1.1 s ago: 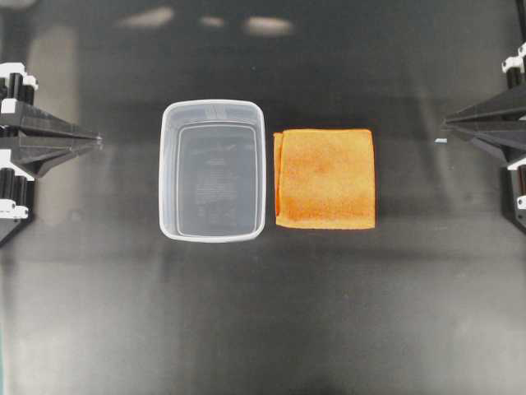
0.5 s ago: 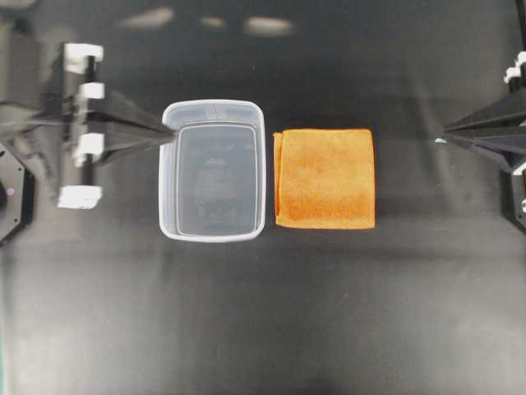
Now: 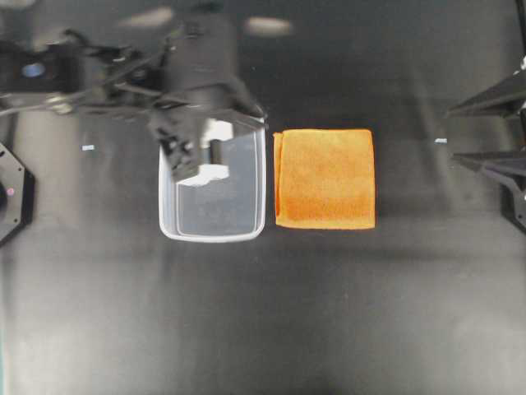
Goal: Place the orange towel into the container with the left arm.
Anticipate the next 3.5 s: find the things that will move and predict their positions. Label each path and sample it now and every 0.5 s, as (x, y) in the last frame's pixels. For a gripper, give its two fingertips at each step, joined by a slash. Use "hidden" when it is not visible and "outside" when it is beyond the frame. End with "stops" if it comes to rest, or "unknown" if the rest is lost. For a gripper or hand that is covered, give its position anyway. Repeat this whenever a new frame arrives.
orange towel: (325, 179) (325, 179) (325, 179) (324, 181) (307, 182) (264, 172) (222, 162) (214, 170)
robot's left gripper: (258, 112)/(259, 127) (335, 108)/(331, 168) (339, 140)/(334, 192) (326, 159)/(321, 207) (319, 181)/(318, 189) (326, 139)/(325, 149) (219, 144)/(218, 153) (215, 157)/(214, 166)
robot's right gripper: (457, 159)/(451, 108) (481, 164)/(473, 103) (496, 162)/(487, 101) (496, 162)/(487, 100) (496, 162)/(487, 100) (496, 162)/(487, 100) (496, 159)/(488, 97) (496, 157)/(488, 95)

